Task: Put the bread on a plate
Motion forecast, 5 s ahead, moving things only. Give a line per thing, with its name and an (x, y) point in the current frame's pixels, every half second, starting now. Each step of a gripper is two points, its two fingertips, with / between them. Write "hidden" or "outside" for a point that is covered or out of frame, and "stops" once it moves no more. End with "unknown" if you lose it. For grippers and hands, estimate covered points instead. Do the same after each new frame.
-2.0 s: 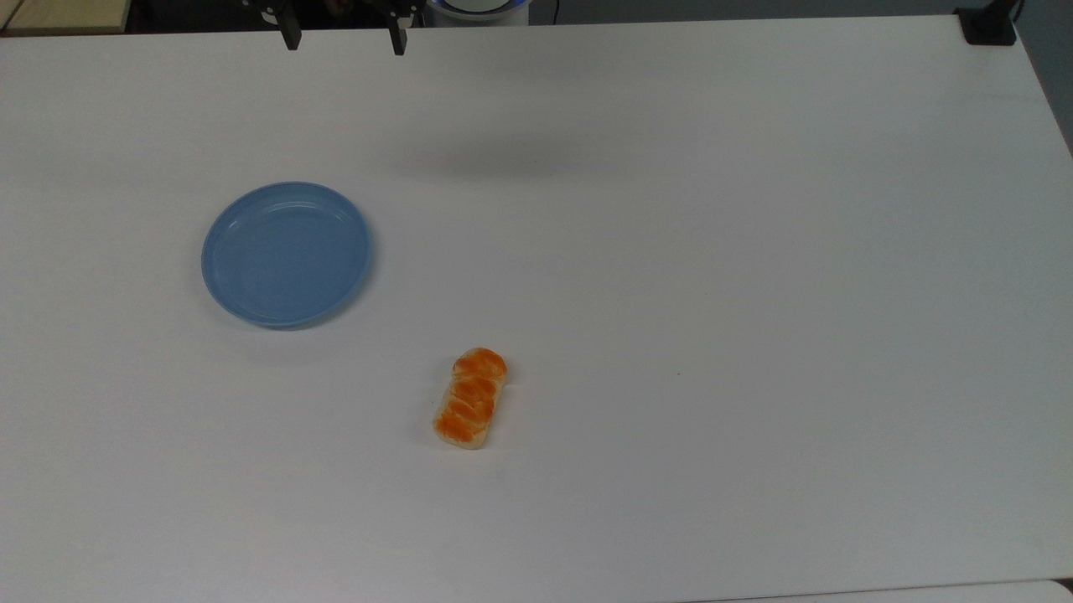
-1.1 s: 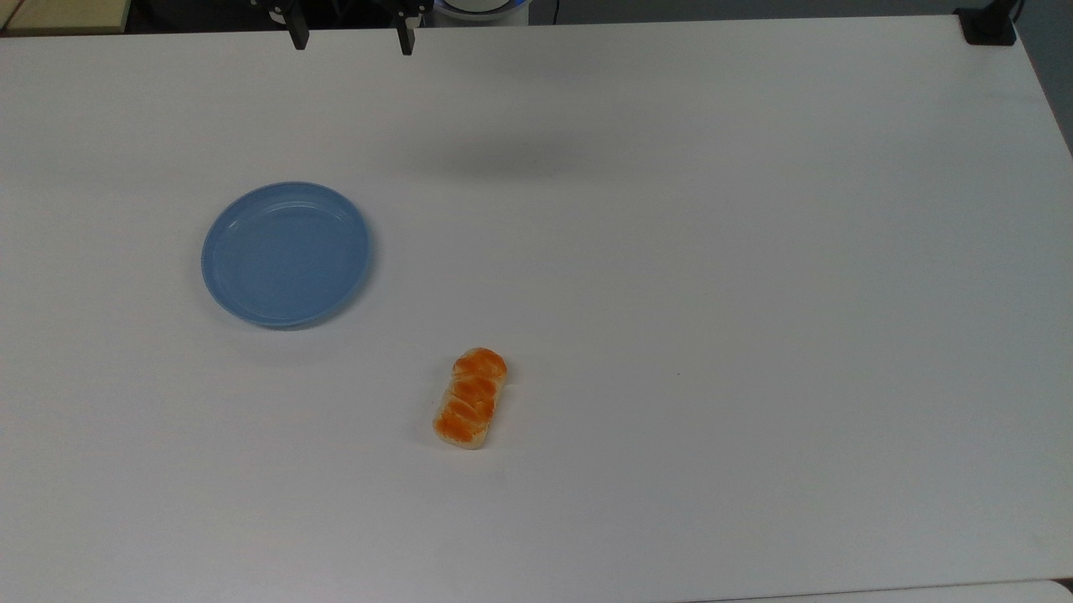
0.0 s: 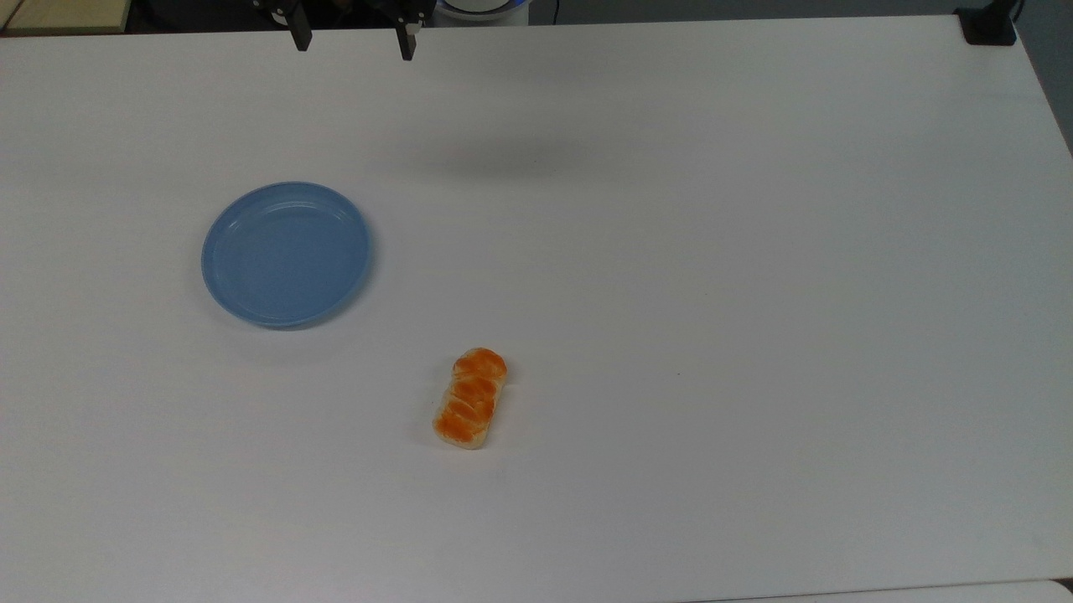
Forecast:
black two-finger gripper: (303, 49)/(407, 59) (305, 52)/(409, 64) (326, 88)/(426, 103) (373, 172)/(472, 190) (401, 260)/(493, 284) (409, 314)/(494, 341) (416, 348)/(497, 375) (427, 359)/(505, 387) (440, 367)/(503, 390) (450, 372)/(496, 389) (445, 369)/(485, 386)

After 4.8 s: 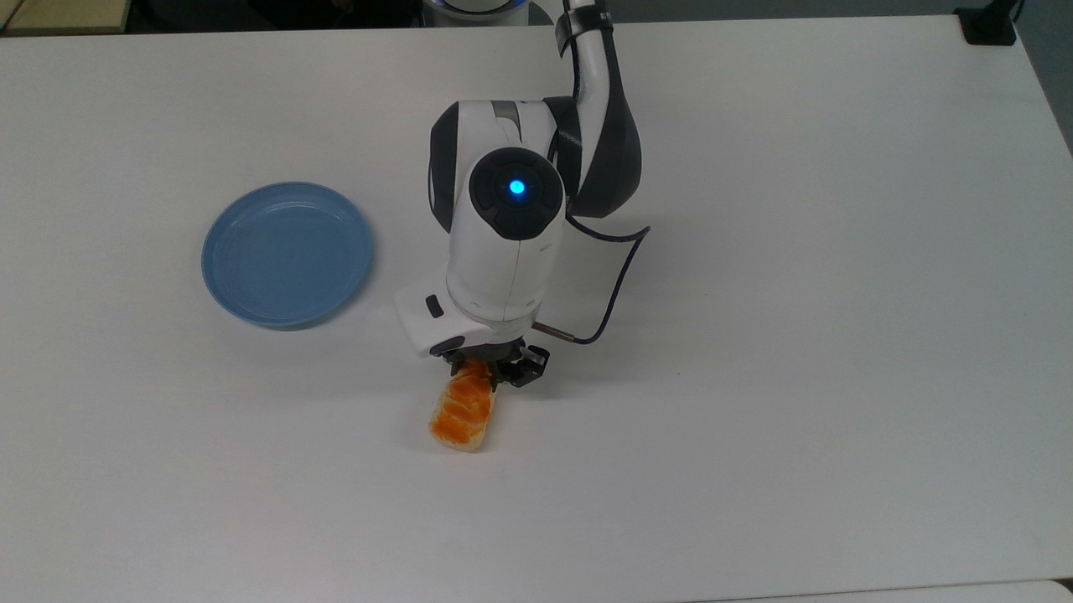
orange-topped bread roll: (464, 402) (435, 380) (355, 230) (310, 170) (275, 148) (277, 234) (277, 244) (285, 249) stops
black two-finger gripper: (453, 373)/(493, 389) (425, 350)/(468, 368) (343, 197)/(397, 217) (295, 139)/(347, 157) (259, 119)/(308, 135) (262, 210)/(306, 224) (263, 220)/(302, 233) (250, 217)/(315, 236) (228, 198)/(310, 222) (244, 93)/(341, 117) (328, 17)/(435, 34)

